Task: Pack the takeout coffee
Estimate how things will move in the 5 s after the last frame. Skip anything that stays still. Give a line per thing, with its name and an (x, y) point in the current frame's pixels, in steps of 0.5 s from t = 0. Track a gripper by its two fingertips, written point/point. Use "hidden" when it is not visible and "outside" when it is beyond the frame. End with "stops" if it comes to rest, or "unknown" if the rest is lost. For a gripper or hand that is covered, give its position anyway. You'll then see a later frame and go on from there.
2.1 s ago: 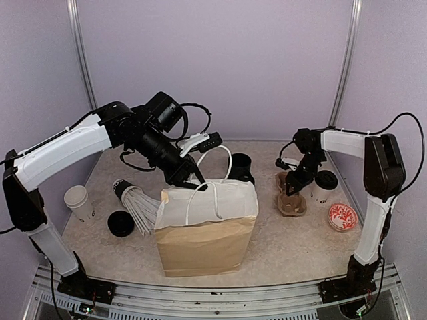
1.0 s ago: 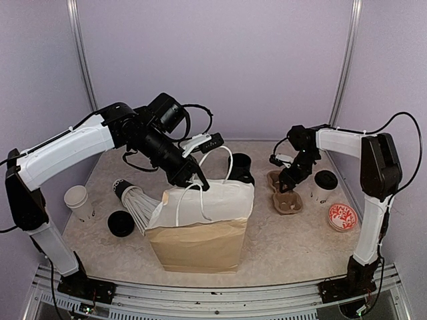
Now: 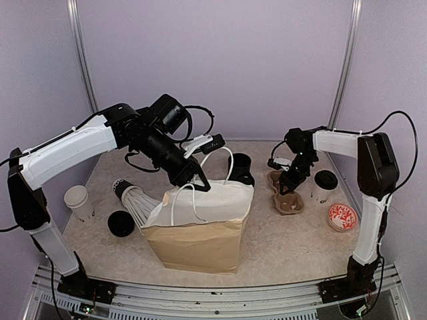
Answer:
brown paper bag with white handles: (198, 226) (199, 226) (199, 226) (200, 227) (203, 226) (207, 226) (218, 226) (215, 225) (220, 225) (226, 207) (223, 206)
brown cardboard cup carrier: (286, 193) (288, 195) (290, 197) (292, 199) (291, 197) (291, 196) (291, 196) (290, 195) (285, 149) (265, 123) (244, 142)
robot's left gripper: (208, 189)/(208, 190) (209, 190)/(209, 190) (211, 190)/(211, 190) (211, 190)/(211, 190) (211, 190)/(211, 190) (213, 186)/(213, 186) (216, 183)/(216, 183) (217, 183)/(217, 183) (217, 181)/(217, 181) (220, 172)/(221, 173) (218, 163)/(218, 163)
robot's right gripper: (282, 194)/(288, 189) (287, 202)/(291, 192) (286, 200)/(292, 192) (286, 200)/(295, 193) (288, 197)/(293, 192) (287, 185)/(293, 179) (287, 198)/(294, 192) (289, 197)/(293, 194) (286, 154)/(289, 150) (275, 127)/(273, 120) (250, 154)/(246, 146)

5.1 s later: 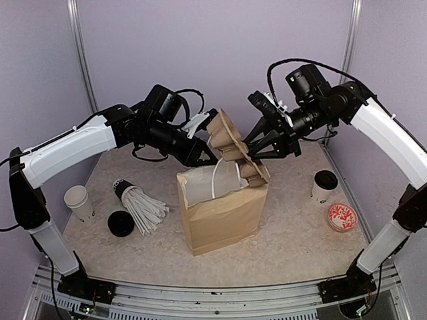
brown cardboard cup carrier: (238, 149) (229, 143) (225, 137) (227, 132) (229, 140) (229, 153) (227, 164) (225, 174) (225, 175) (229, 177) (231, 181)
robot's left gripper: (215, 162)/(216, 162) (204, 156)/(212, 160) (190, 145)/(200, 156) (209, 163)/(219, 173) (230, 181)/(236, 193) (232, 190)/(238, 203) (225, 172)/(233, 193) (164, 117)/(177, 134) (152, 122)/(167, 127) (181, 164)/(195, 168) (184, 168)/(198, 172)
robot's right gripper: (247, 157)/(243, 149) (237, 151)/(234, 143) (234, 144)/(231, 136) (235, 141)/(232, 134) (238, 141)/(235, 135) (233, 159)/(230, 152) (232, 171)/(229, 164) (232, 179)/(230, 171) (233, 180)/(230, 172) (237, 182)/(234, 173) (240, 185)/(236, 176)

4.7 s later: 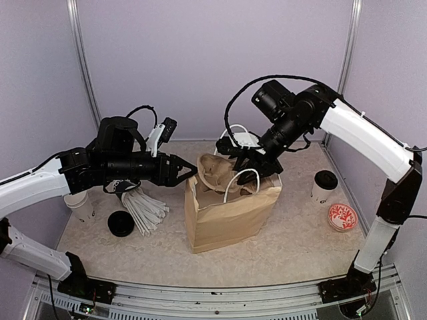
brown paper bag with white handles: (230, 207) (231, 205) (231, 203) (237, 199) (243, 195) (245, 190) (245, 191) (251, 195) (252, 193) stops
brown cardboard cup carrier: (231, 177) (232, 184) (228, 181) (235, 178) (242, 174) (246, 165) (247, 168) (254, 176) (255, 173) (256, 170) (256, 168)
robot's left gripper: (183, 167)/(196, 170) (181, 166)/(194, 169) (184, 163)/(196, 166) (187, 161)/(198, 163) (190, 163)/(201, 165) (192, 166)/(203, 168) (193, 168)/(204, 170) (190, 169)/(201, 171) (214, 166)/(222, 178) (237, 155)/(246, 172) (252, 159)/(254, 163)
robot's right gripper: (239, 183)/(235, 174) (239, 190)/(235, 181) (236, 185)/(234, 176) (240, 193)/(238, 184) (250, 176)/(248, 167) (252, 170)/(251, 161) (251, 174)/(251, 167) (257, 181)/(256, 174) (258, 167)/(257, 159) stops

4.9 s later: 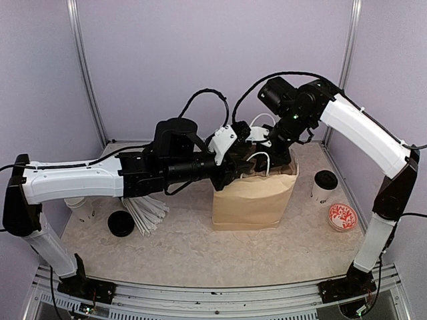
brown paper bag with white handles: (254, 191) (252, 193) (249, 199) (249, 208) (248, 217) (251, 217) (256, 213) (258, 213) (258, 213) (257, 213) (255, 216)
brown cardboard cup carrier: (256, 168) (256, 170) (256, 175) (253, 184) (250, 194) (251, 196) (254, 196) (255, 204) (256, 211) (256, 215) hidden
robot's left gripper: (246, 155)/(253, 165) (258, 172)/(258, 173) (247, 167)/(247, 168) (247, 176)/(248, 176) (241, 185)/(242, 186) (243, 179)/(253, 201) (166, 111)/(185, 128) (172, 125)/(188, 137) (175, 138)/(189, 147) (177, 139)/(191, 149) (192, 138)/(206, 148)
robot's right gripper: (257, 170)/(256, 162) (259, 171)/(259, 163) (261, 175)/(260, 167) (252, 184)/(250, 176) (248, 197)/(246, 190) (251, 203)/(248, 195) (257, 203)/(255, 196) (257, 207)/(254, 200) (262, 214)/(259, 207) (259, 211)/(256, 202) (253, 200)/(248, 184)

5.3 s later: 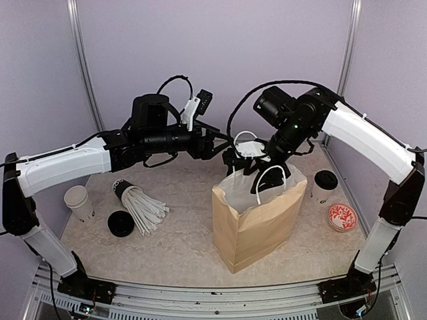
brown paper bag with white handles: (258, 216) (258, 213) (260, 211) (267, 228) (274, 250) (270, 235) (265, 217) (263, 208) stops
robot's left gripper: (219, 133)/(232, 141) (246, 144)/(246, 145) (264, 149)/(264, 149) (278, 196)/(278, 196) (286, 234)/(286, 235) (291, 261)/(291, 261) (284, 147)/(284, 148) (260, 139)/(270, 146) (235, 130)/(251, 145) (221, 147)/(240, 165) (223, 155)/(240, 173)
robot's right gripper: (252, 193)/(246, 175) (262, 164)/(258, 145) (302, 126)/(305, 113) (298, 129)/(300, 117) (296, 131)/(298, 119) (295, 139)/(295, 128) (302, 134)/(303, 121) (302, 139)/(304, 125) (307, 153)/(314, 137) (320, 174)/(329, 160) (322, 177)/(332, 166)

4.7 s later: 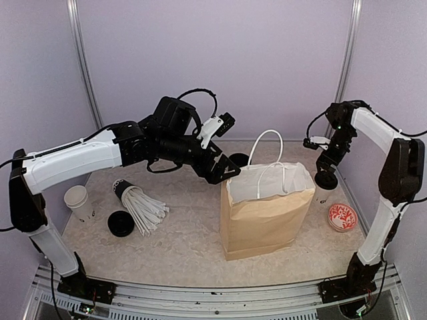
brown paper bag with white handles: (265, 209) (265, 209) (265, 209) (265, 209) (265, 209) (265, 209) (265, 209) (265, 209) (264, 209) (262, 207) (259, 201)
white coffee cup with black lid: (324, 187) (324, 187) (324, 188) (324, 189) (324, 174) (320, 132) (310, 136) (295, 156) (280, 168) (272, 175) (274, 171)
robot's left gripper: (221, 154)/(239, 172) (224, 156)/(240, 174) (225, 157)/(240, 174) (225, 158)/(241, 175) (228, 148)/(244, 166) (236, 152)/(252, 169) (243, 159)/(254, 170) (250, 170)/(253, 174) stops
robot's right gripper: (320, 177)/(330, 164) (322, 179)/(332, 168) (322, 182)/(331, 172) (322, 184)/(331, 175) (324, 178)/(332, 169) (333, 126)/(339, 110) (330, 146)/(330, 121) (321, 164)/(317, 139) (292, 174)/(287, 151) (288, 177)/(283, 153) (289, 169)/(285, 145)

